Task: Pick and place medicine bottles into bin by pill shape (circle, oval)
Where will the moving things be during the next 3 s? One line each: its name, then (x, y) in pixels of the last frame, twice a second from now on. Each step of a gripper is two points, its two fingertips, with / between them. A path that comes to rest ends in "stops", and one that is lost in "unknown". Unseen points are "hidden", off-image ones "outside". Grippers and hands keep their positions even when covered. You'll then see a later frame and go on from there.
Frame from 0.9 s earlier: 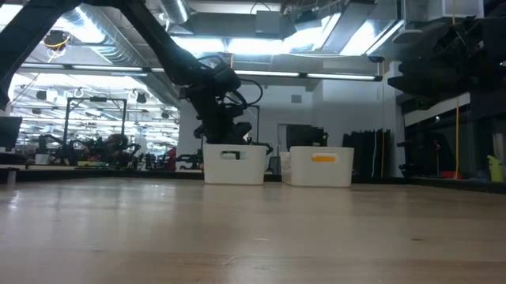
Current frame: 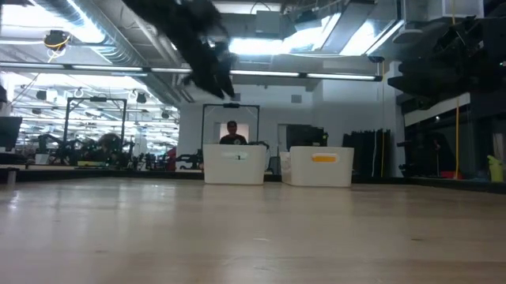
robot's left gripper: (228, 104)/(236, 103) (185, 73)/(188, 63) (159, 86)/(157, 78) (156, 95)/(154, 87) stops

